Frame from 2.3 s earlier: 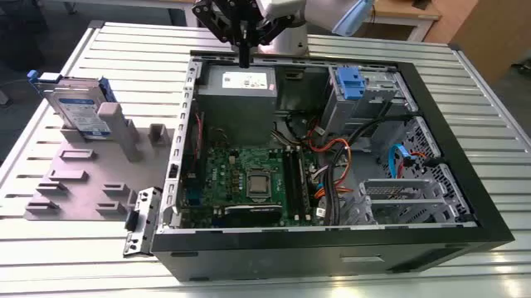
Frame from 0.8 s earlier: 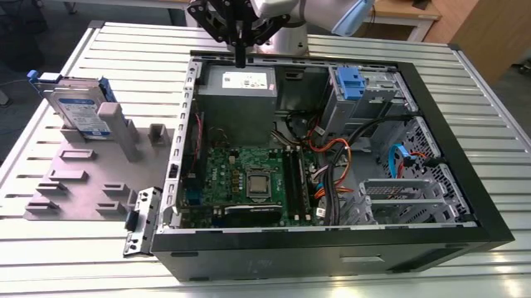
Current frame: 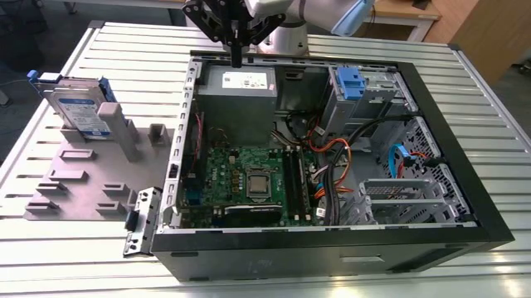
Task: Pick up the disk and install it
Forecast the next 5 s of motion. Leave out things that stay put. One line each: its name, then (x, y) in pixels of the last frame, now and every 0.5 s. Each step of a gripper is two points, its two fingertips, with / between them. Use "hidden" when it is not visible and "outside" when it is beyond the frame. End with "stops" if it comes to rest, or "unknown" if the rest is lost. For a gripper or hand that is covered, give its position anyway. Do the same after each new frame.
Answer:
gripper: (240, 66)/(240, 65) (240, 66)/(240, 65) (240, 65)/(239, 65) (237, 65)/(236, 65) (233, 65)/(233, 65) (232, 65)/(232, 65) (232, 65)/(232, 65) (230, 65)/(230, 65) (226, 65)/(225, 65) (220, 65)/(220, 65) (214, 64)/(214, 64)

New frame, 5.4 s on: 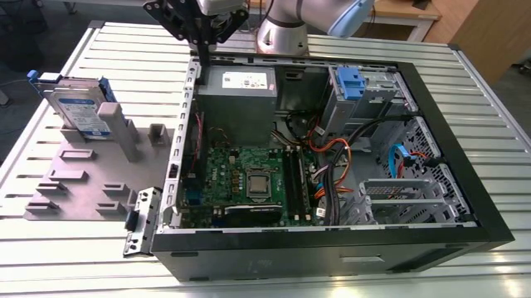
gripper: (209, 64)/(209, 64) (203, 64)/(203, 64) (197, 64)/(196, 64) (190, 63)/(189, 63) (183, 63)/(182, 63) (176, 63)/(175, 63) (169, 63)/(168, 63) (161, 62)/(161, 62) (154, 62)/(154, 62) (148, 62)/(148, 62) (141, 62)/(141, 62)

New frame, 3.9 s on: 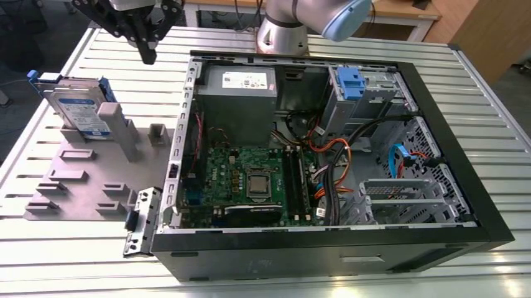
gripper: (156, 62)/(155, 62) (149, 62)/(149, 62) (143, 62)/(142, 62) (136, 61)/(136, 61) (129, 61)/(129, 61) (122, 61)/(122, 61) (115, 60)/(114, 60) (107, 60)/(107, 60) (99, 60)/(98, 60) (89, 59)/(89, 59) (83, 59)/(82, 59)

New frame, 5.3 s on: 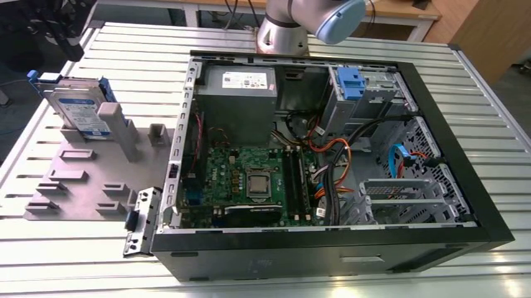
gripper: (82, 59)/(82, 59) (81, 59)/(81, 59) (78, 59)/(78, 59) (75, 59)/(74, 59) (70, 59)/(69, 59) (65, 58)/(64, 58) (59, 58)/(59, 58) (53, 58)/(53, 58) (47, 58)/(47, 58) (42, 57)/(41, 57) (36, 57)/(35, 57)

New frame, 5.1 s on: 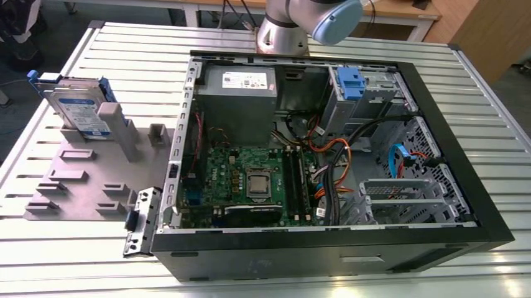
gripper: (35, 57)/(34, 57) (29, 57)/(28, 57) (23, 57)/(22, 57) (16, 56)/(16, 56) (10, 56)/(9, 56) (4, 56)/(3, 56) outside outside outside outside outside

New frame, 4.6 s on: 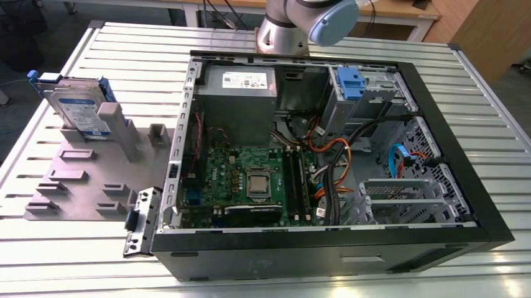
gripper: outside outside outside outside outside (9, 58)/(8, 58) (28, 62)/(27, 62) (37, 64)/(36, 64) (37, 64)/(36, 64) (42, 68)/(41, 68) (51, 72)/(51, 72)

